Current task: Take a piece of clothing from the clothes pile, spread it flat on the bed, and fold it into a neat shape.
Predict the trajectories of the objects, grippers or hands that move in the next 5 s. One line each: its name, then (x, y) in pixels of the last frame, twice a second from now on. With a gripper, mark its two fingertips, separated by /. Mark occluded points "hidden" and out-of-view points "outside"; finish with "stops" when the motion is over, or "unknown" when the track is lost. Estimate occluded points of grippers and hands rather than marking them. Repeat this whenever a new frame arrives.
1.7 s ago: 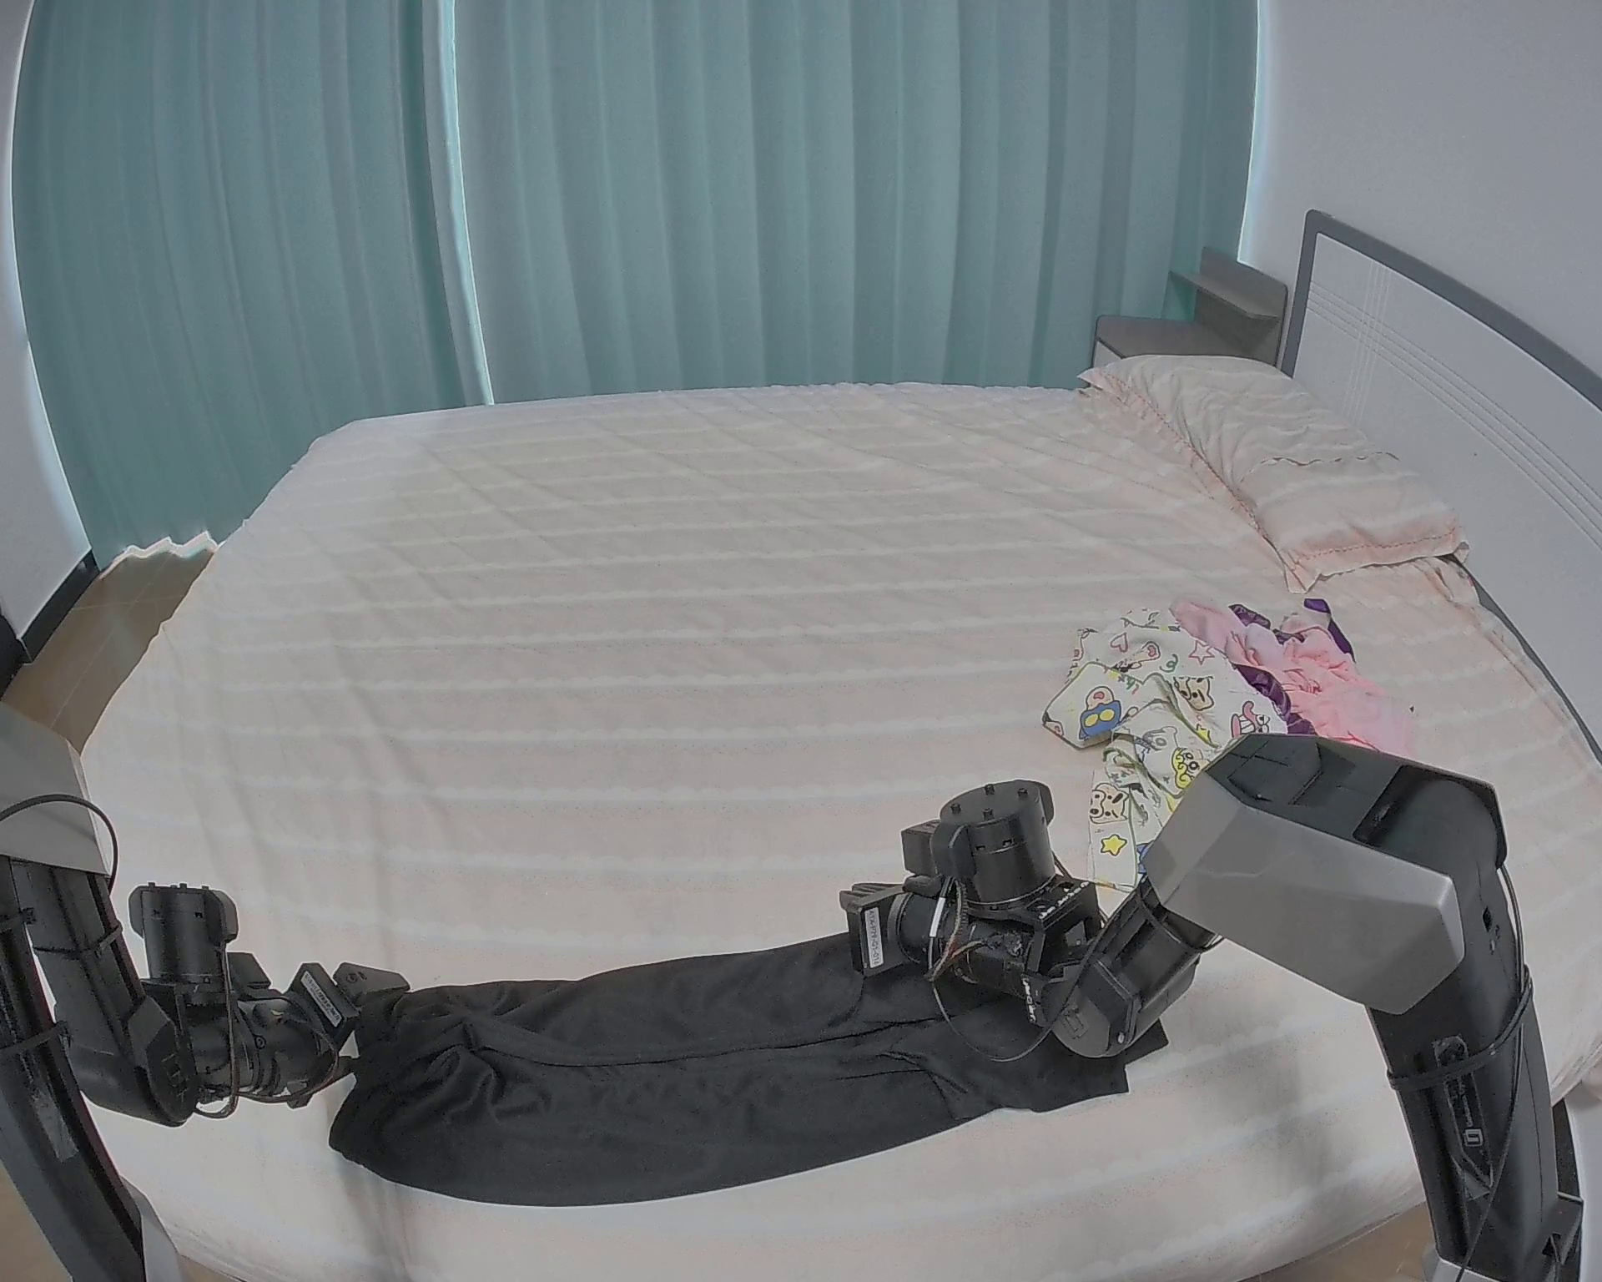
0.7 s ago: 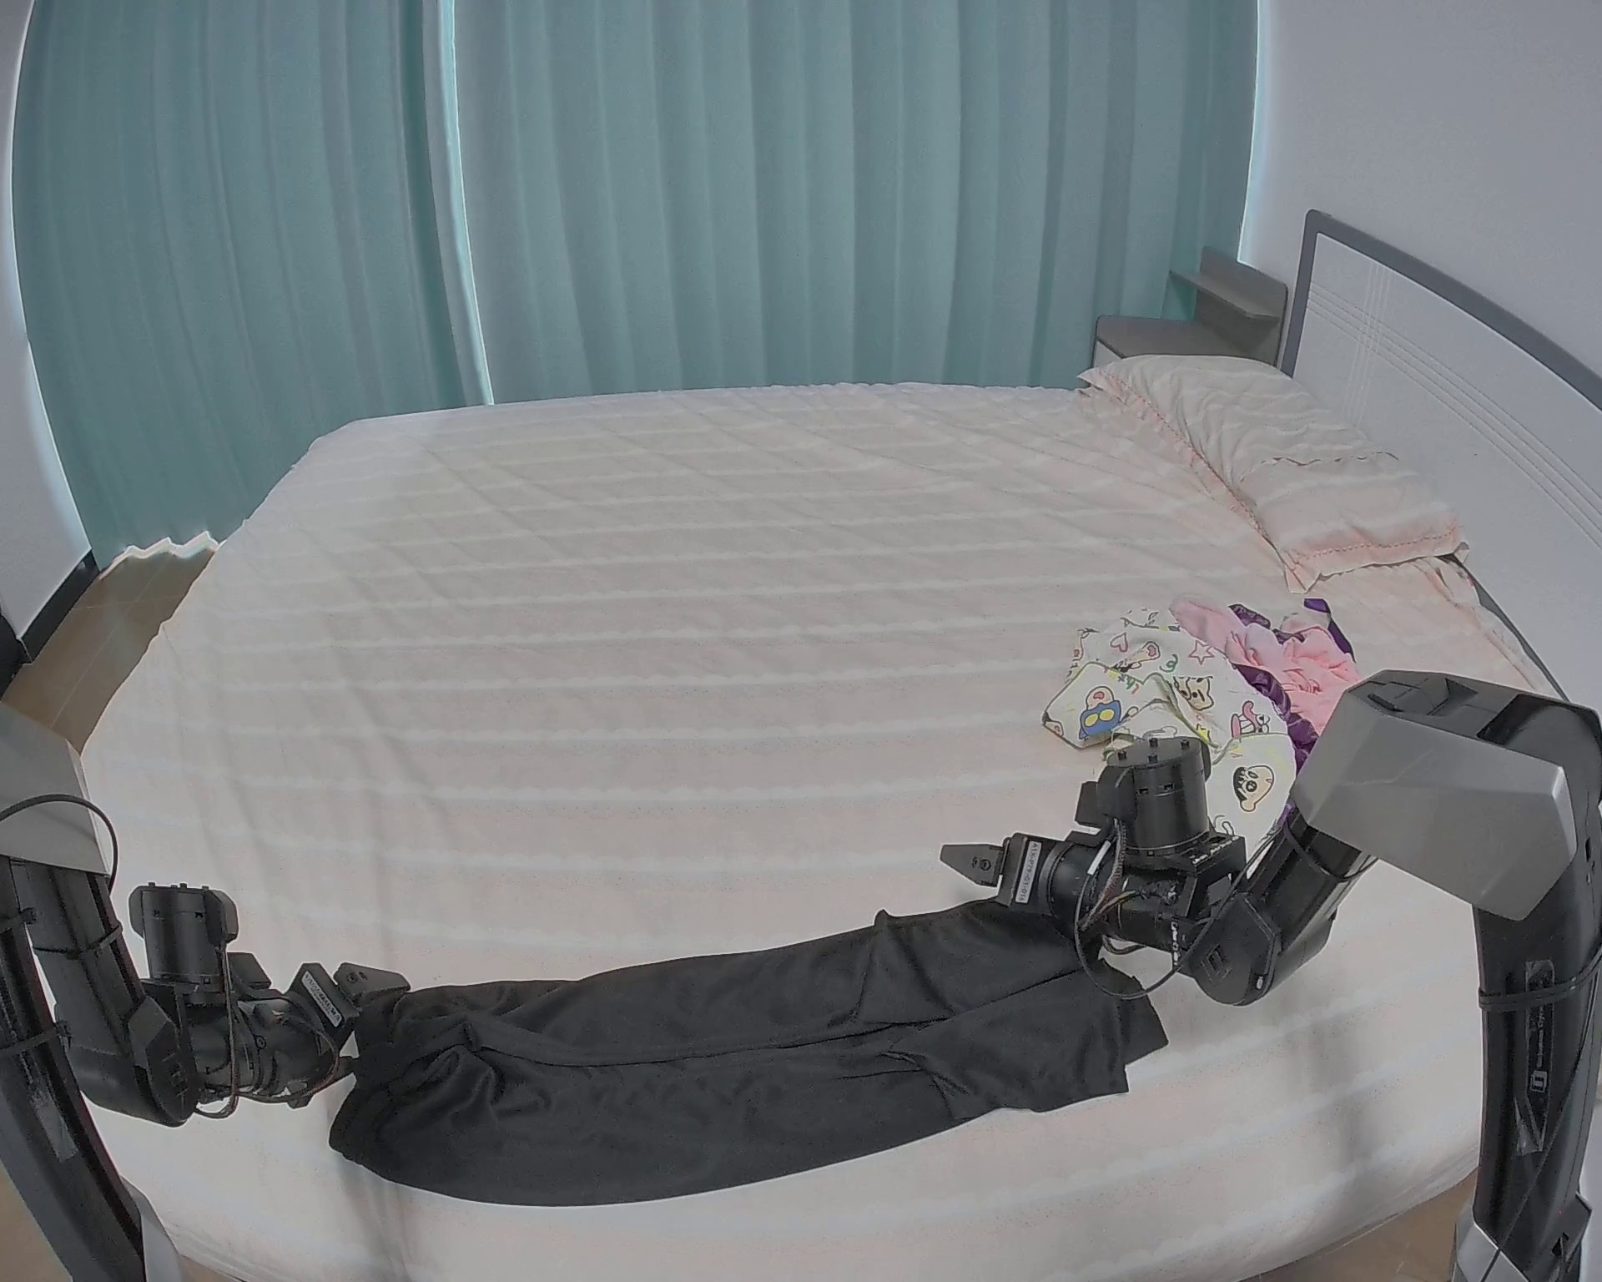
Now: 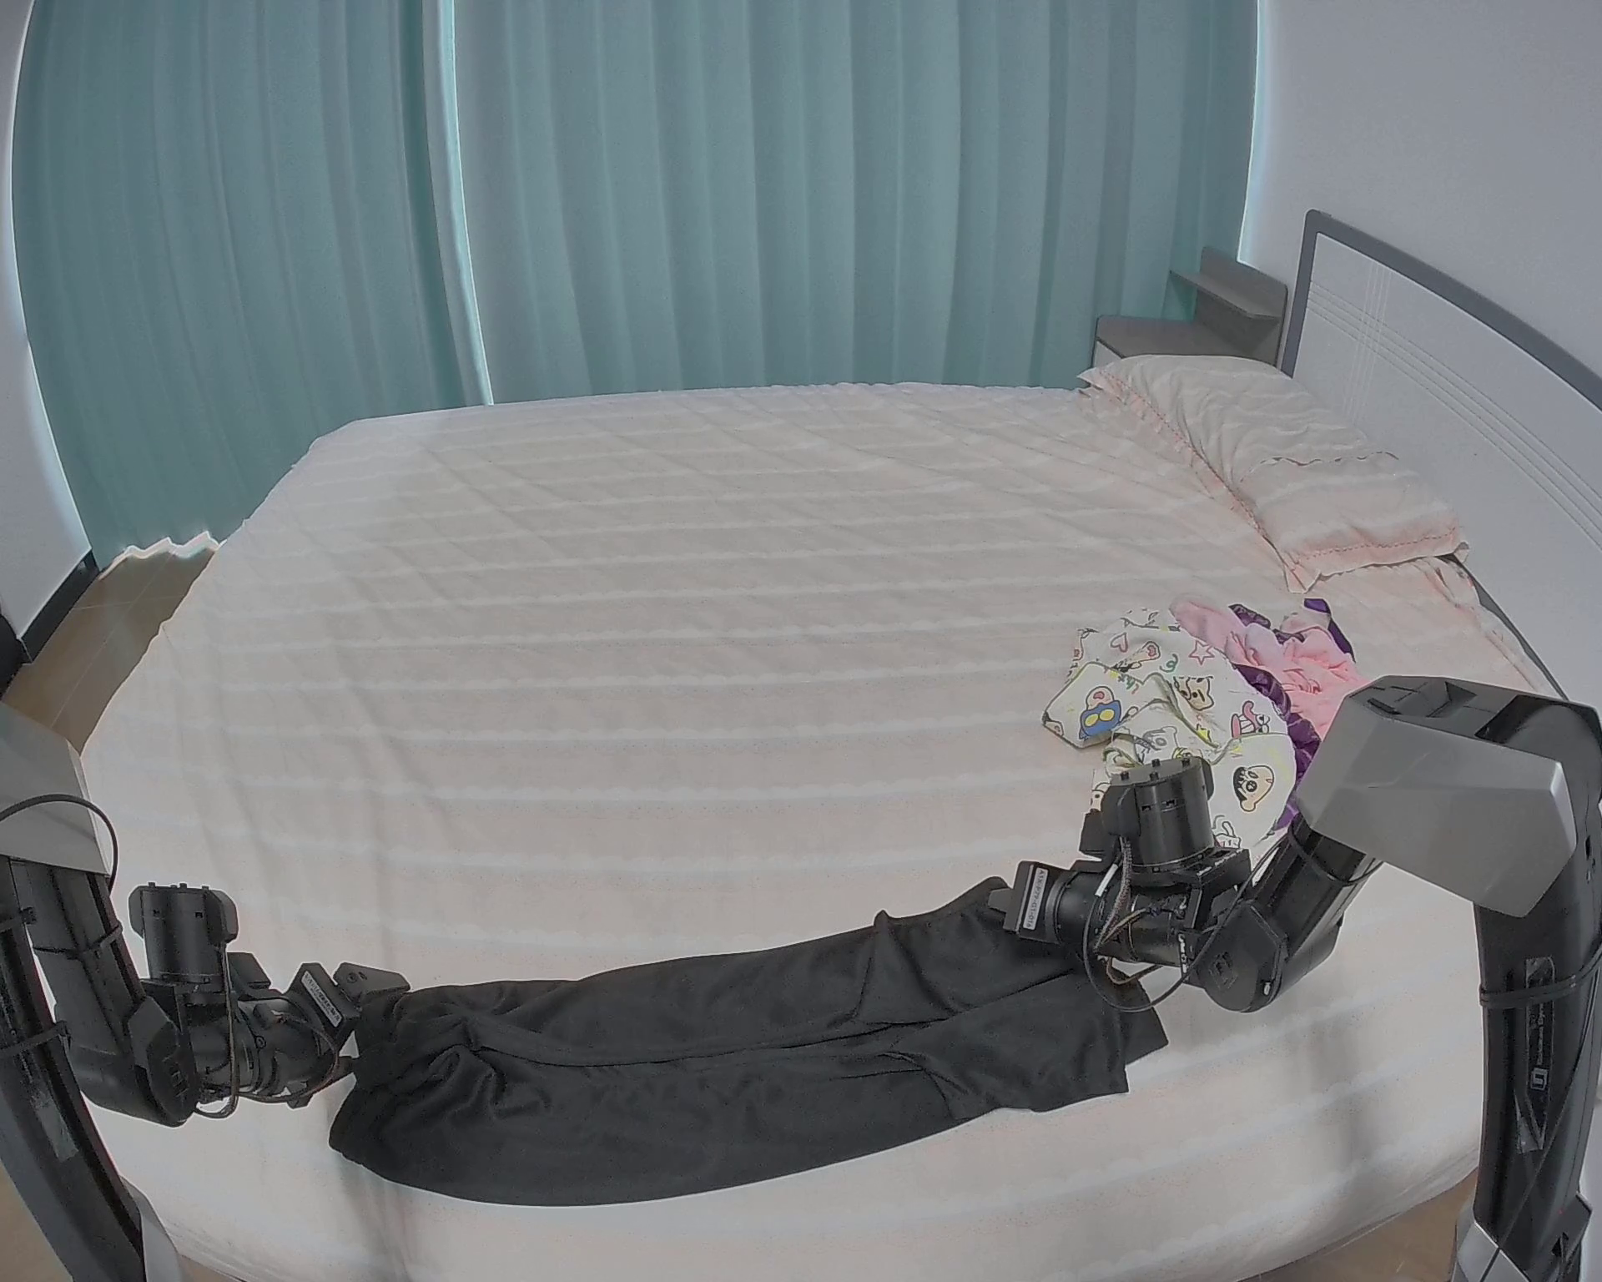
black trousers: (748, 1054) (750, 1053) (752, 1052) (754, 1038) (756, 1017) stops
robot's left gripper: (353, 1061)/(403, 985) (353, 1061)/(403, 985) (352, 1061)/(402, 985) (341, 1070)/(396, 998) (315, 1124)/(393, 1075) (345, 1123)/(398, 1091) (348, 1113)/(352, 1110) (355, 1151)/(366, 1147) (315, 1115)/(396, 1066) (327, 1049)/(398, 989) (358, 1028)/(362, 1024)
robot's right gripper: (995, 895)/(1001, 896) (1007, 887)/(1017, 889) (1015, 841)/(1099, 881) (1097, 849)/(1162, 923) (1106, 881)/(1164, 959) (1104, 885)/(1161, 961) (1101, 896)/(1159, 970) stops

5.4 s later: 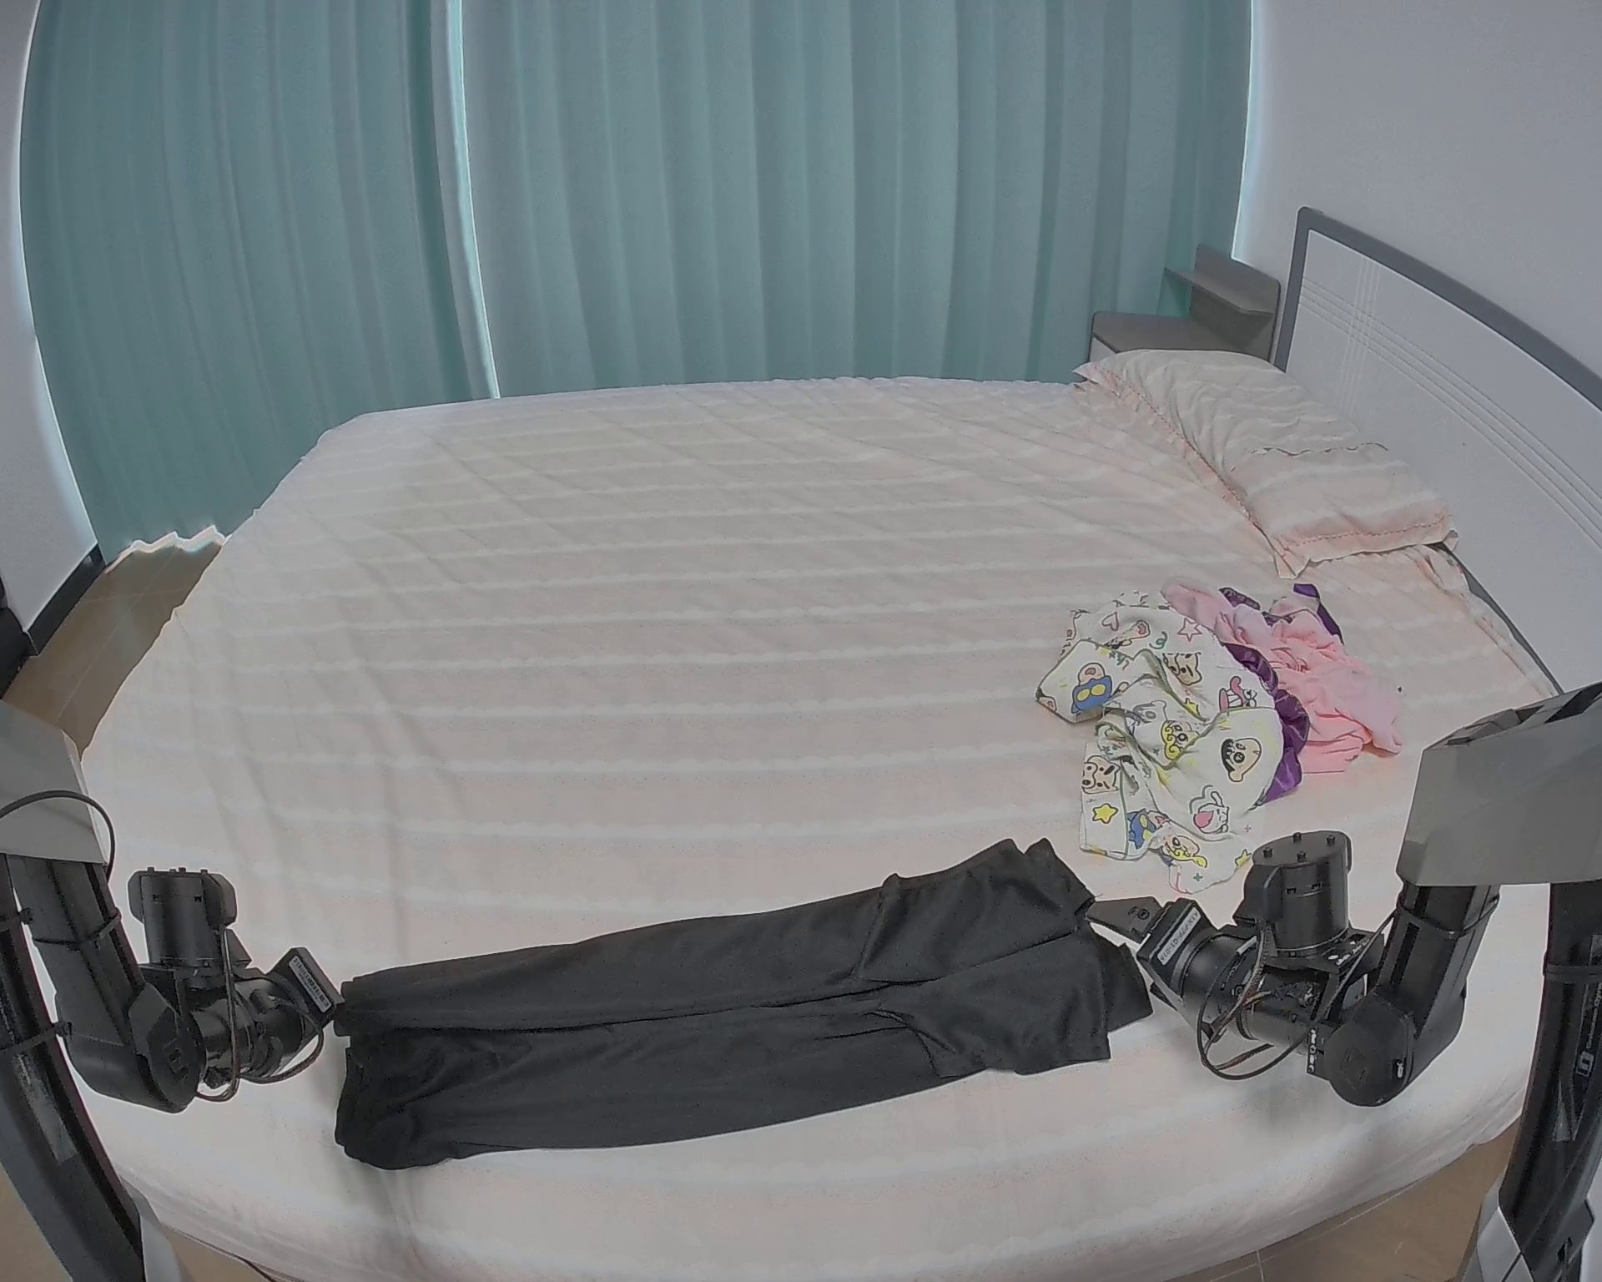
robot's left gripper: (333, 1004)/(337, 1001) (330, 1013)/(334, 1010) (332, 1016)/(336, 1013) (332, 1018)/(336, 1014) (332, 1018)/(336, 1015) (326, 990)/(330, 986) (313, 937)/(316, 932) (310, 905)/(312, 900) (316, 964)/(319, 960) (335, 1041)/(339, 1039) (316, 1077)/(370, 1045)
robot's right gripper: (1096, 909)/(1155, 982) (1082, 880)/(1141, 954) (1030, 875)/(1116, 899) (996, 882)/(1081, 896) (1034, 908)/(1039, 908) (1050, 855)/(1055, 856) (1053, 823)/(1057, 824) (1053, 777)/(1057, 779) (1067, 842)/(1071, 843) (1073, 909)/(1078, 910) (1053, 924)/(1097, 930)

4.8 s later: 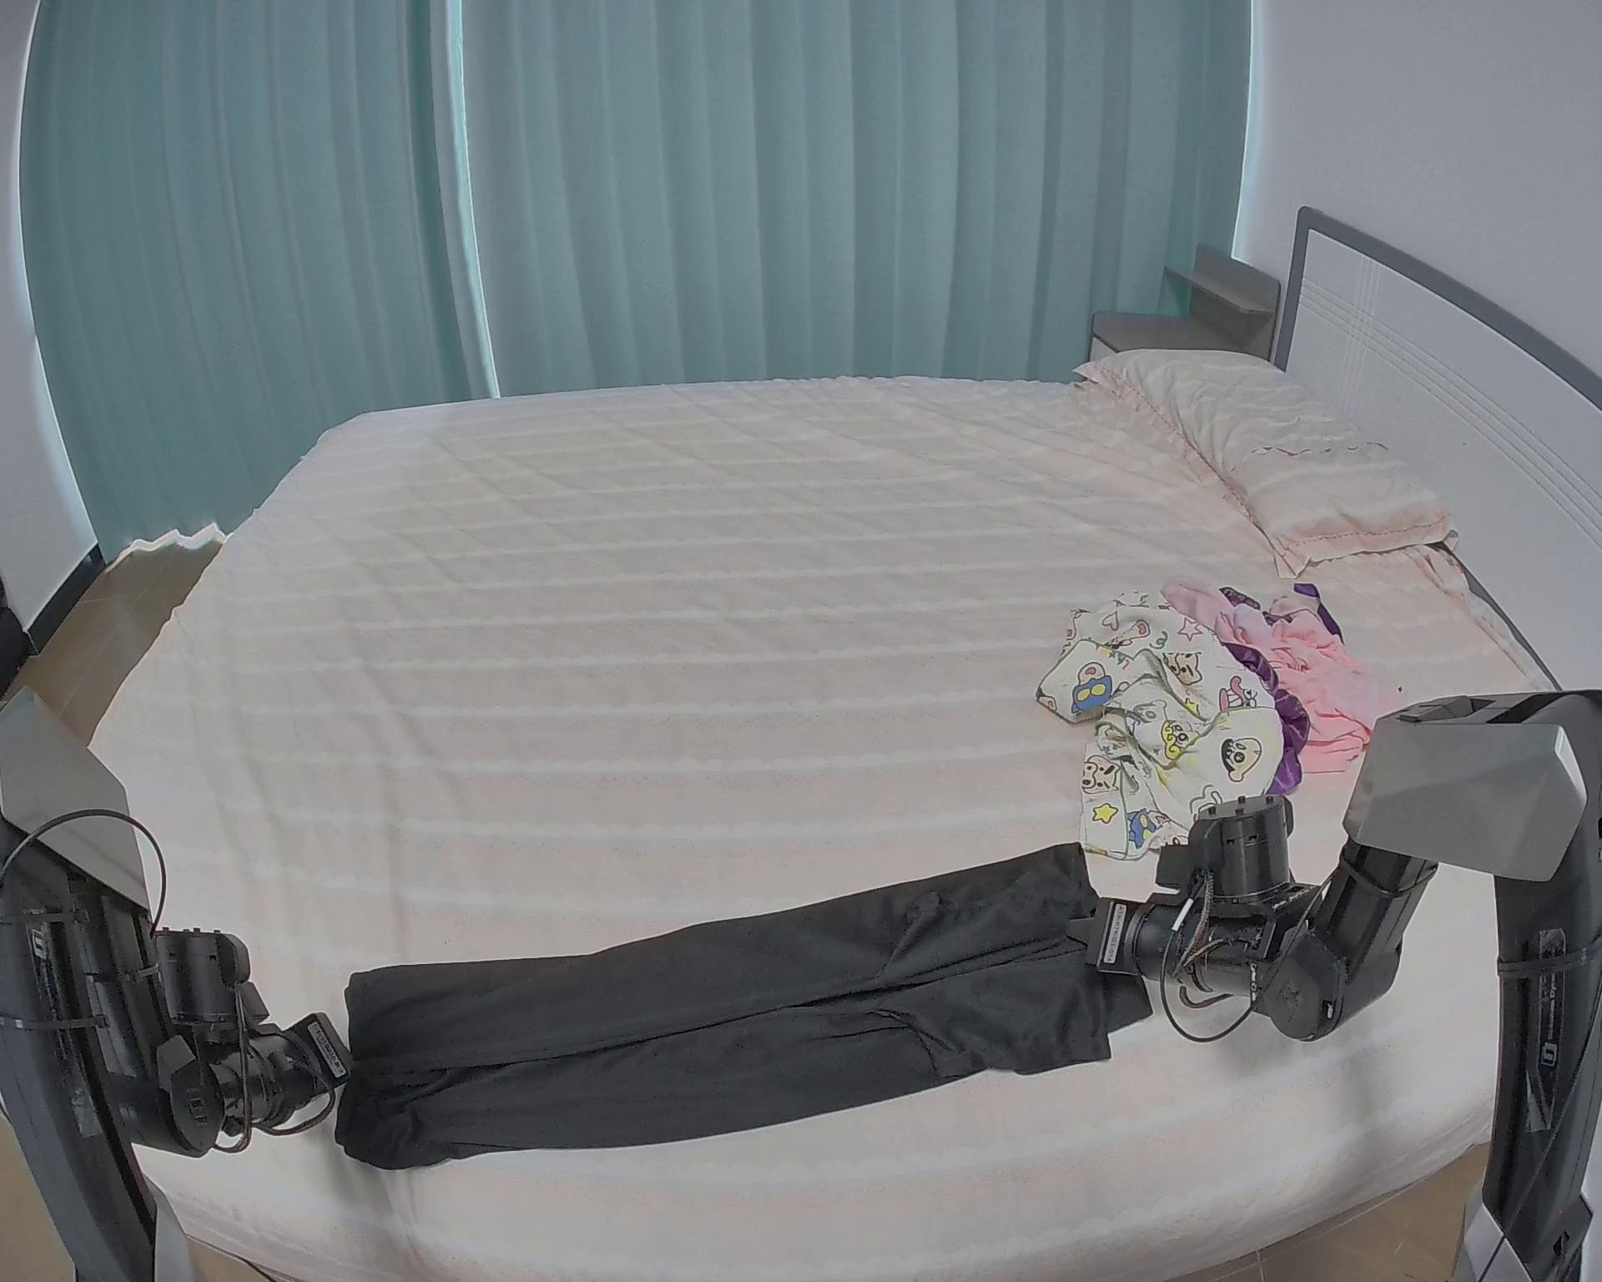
robot's left gripper: (338, 1061)/(345, 1057) (297, 1077)/(371, 1032) (306, 1108)/(375, 1064) (314, 1138)/(389, 1099) (316, 1142)/(391, 1103) (316, 1142)/(392, 1103) (316, 1141)/(391, 1101) (312, 1079)/(379, 1029) (311, 1036)/(380, 987) (328, 999)/(392, 947) (329, 991)/(394, 931)
robot's right gripper: (1074, 924)/(1079, 925) (1046, 906)/(1129, 922) (1078, 909)/(1151, 957) (1069, 973)/(1141, 1031) (1088, 1000)/(1128, 1029) (1117, 1018)/(1121, 1020) (1119, 993)/(1133, 1001) (1099, 953)/(1175, 1004) (1100, 947)/(1174, 998) (1097, 951)/(1172, 1001) (1089, 960)/(1166, 1008)

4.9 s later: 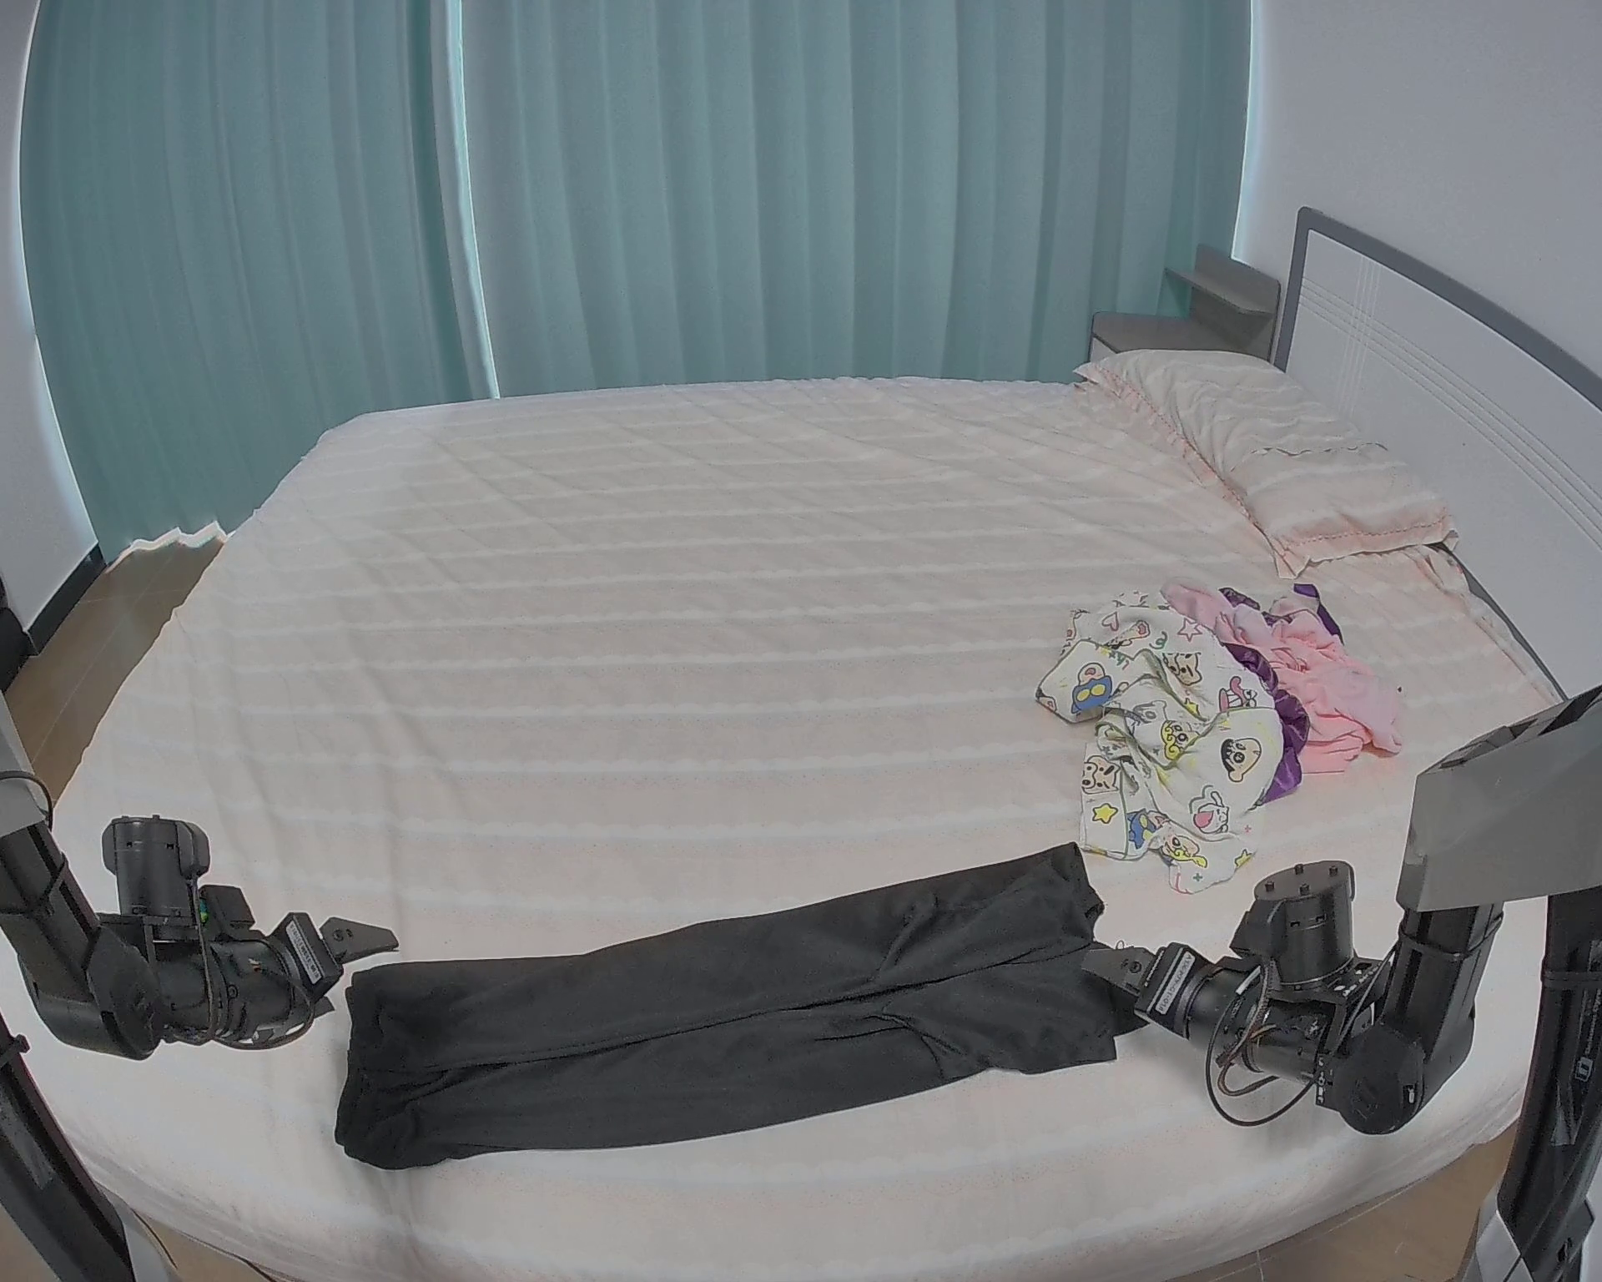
robot's left gripper: (330, 1005)/(394, 944) (332, 979)/(403, 922) (341, 989)/(417, 935) (345, 1001)/(424, 948) (359, 1003)/(440, 954) (362, 1005)/(443, 956) (364, 1009)/(446, 962) (366, 1021)/(453, 978) (298, 1023)/(389, 1008) (327, 1038)/(411, 1021) (347, 1060)/(430, 1051)

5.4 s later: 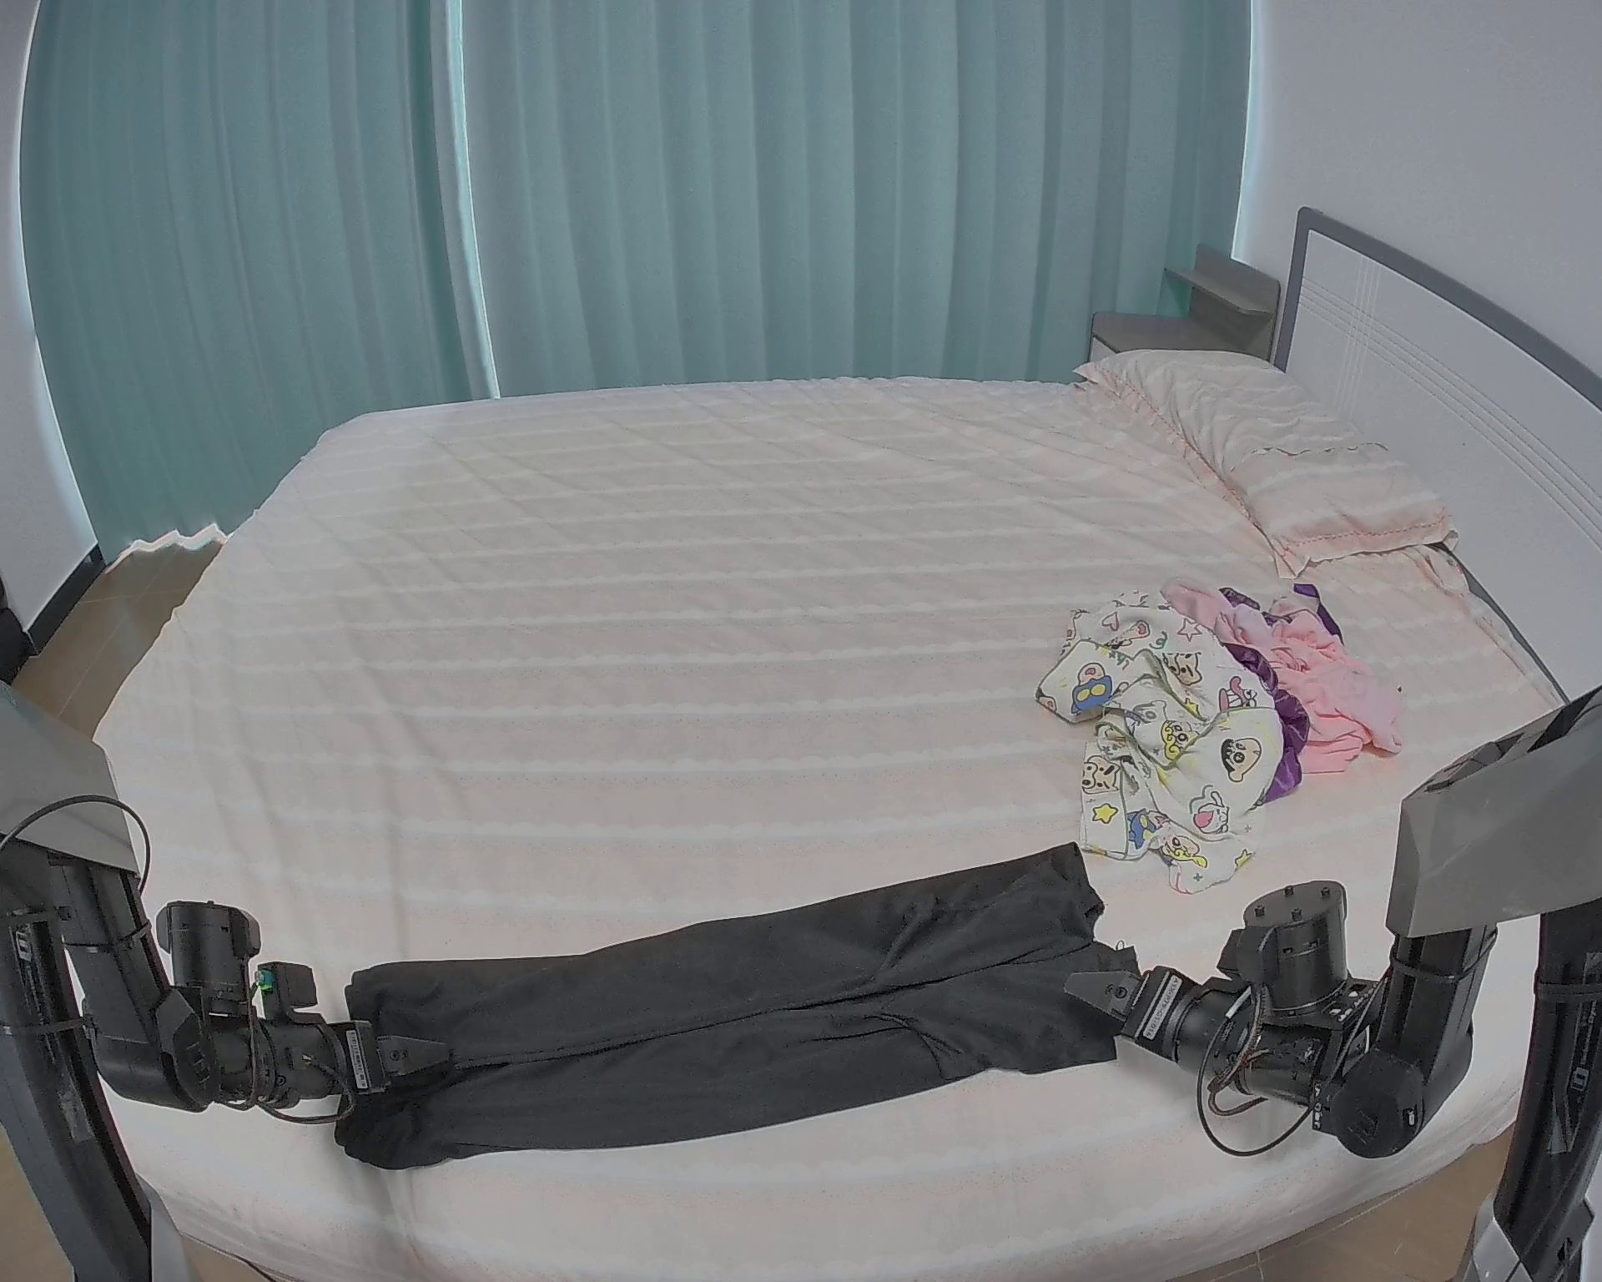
black trousers: (743, 1019) (743, 1019) (738, 1022) (698, 1029) (609, 1031) (607, 1030) (628, 1028) (646, 1027) (634, 1028) (610, 1030) (593, 1032)
robot's left gripper: (366, 1059)/(445, 1052) (389, 1071)/(422, 1068) (385, 1061)/(392, 1060) (319, 1031)/(325, 1029) (224, 988)/(229, 984) (230, 957)/(236, 953) (381, 972)/(390, 969) (475, 978)/(486, 974) (490, 988)/(501, 985) (507, 999)/(517, 996) (545, 992)/(556, 989)

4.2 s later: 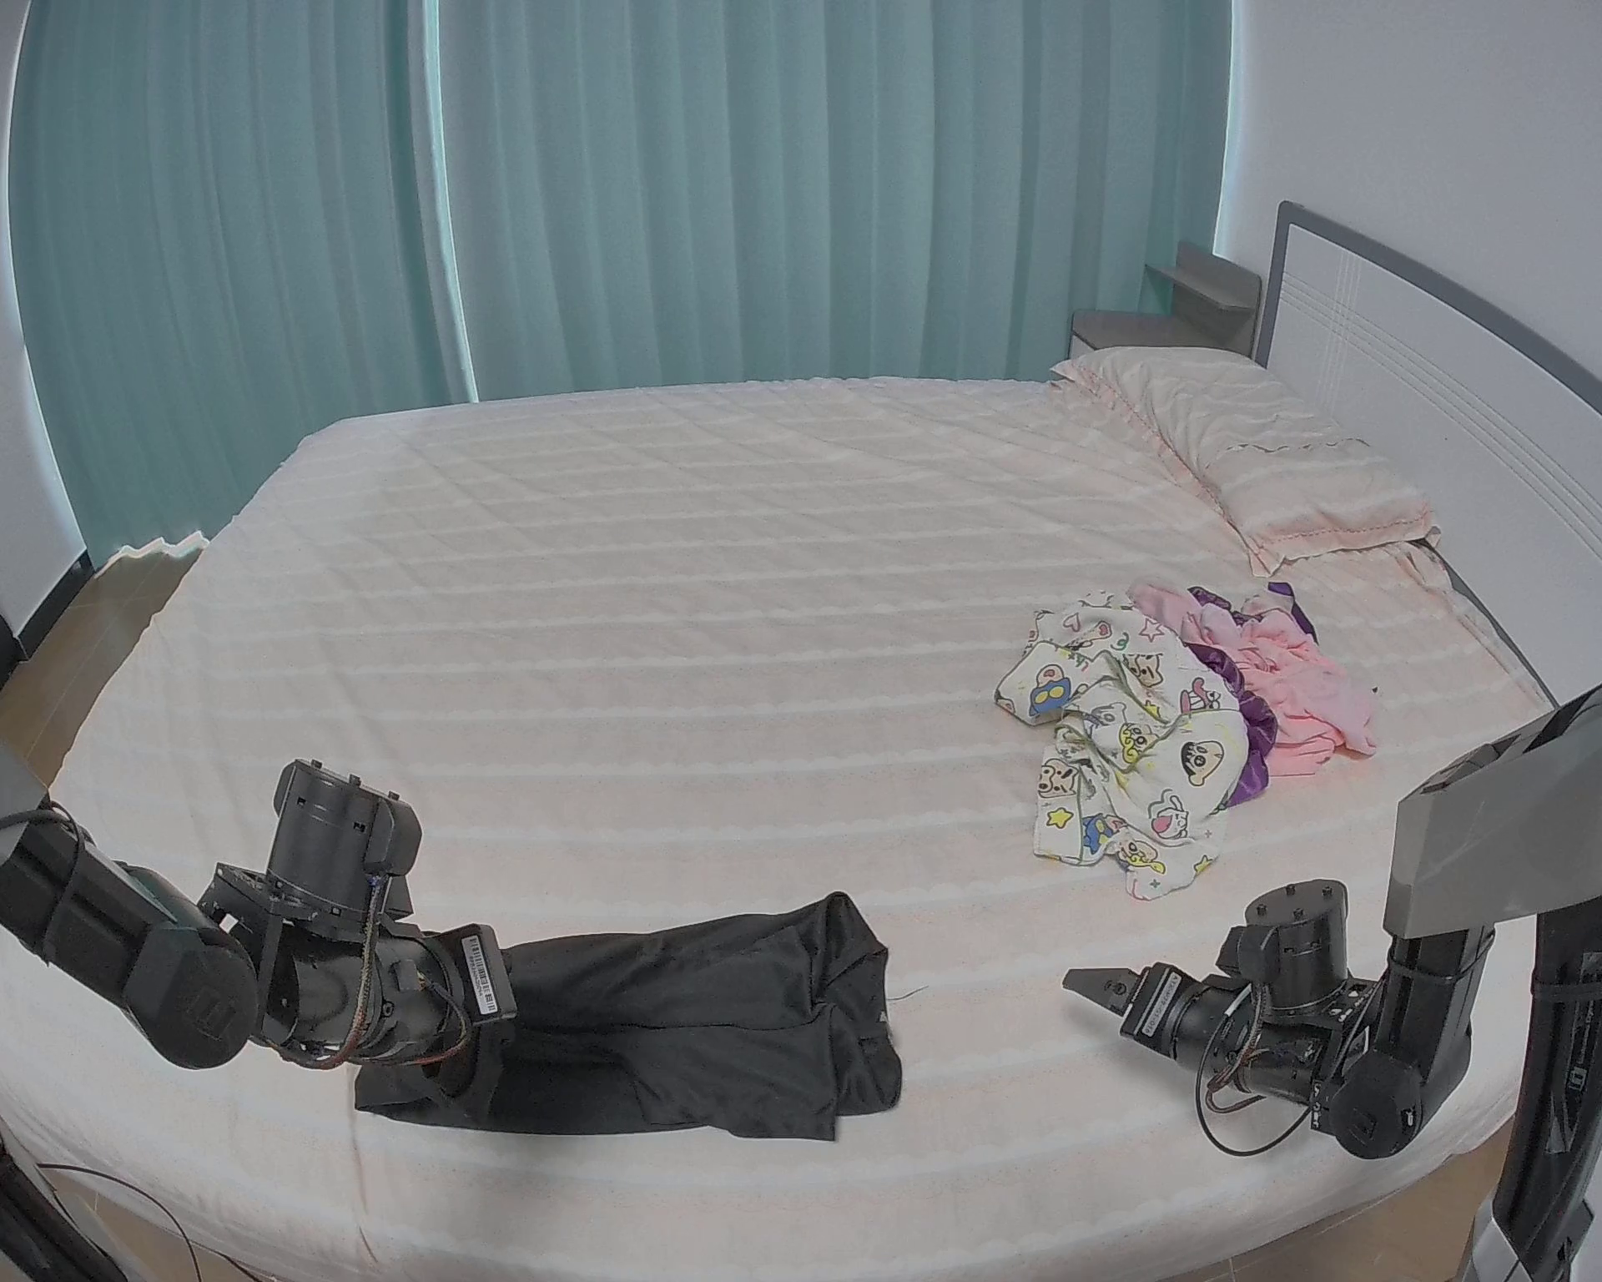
black trousers: (621, 1029) (603, 1031) (586, 1033) (577, 1034) (581, 1034) (584, 1034) (587, 1024) (594, 994) (619, 992) (725, 996) (759, 1008)
robot's left gripper: (492, 990)/(503, 987) (521, 993)/(532, 990) (589, 991)/(600, 987) (668, 995)/(680, 993) (632, 994)/(763, 964) (568, 1007)/(698, 964) (515, 1081)/(619, 1012) (507, 1114)/(607, 1045) (496, 1106)/(586, 1030) (502, 1121)/(591, 1045) (505, 1129)/(594, 1053)
robot's right gripper: (1073, 974)/(1151, 1019) (1073, 974)/(1151, 1019) (1072, 974)/(1150, 1019) (1071, 973)/(1149, 1018) (1072, 974)/(1149, 1019) (1071, 972)/(1149, 1017) (1060, 974)/(1139, 1016) (1059, 980)/(1138, 1022) (1057, 970)/(1136, 1012) (1012, 946)/(1100, 974) (921, 907)/(1022, 923)

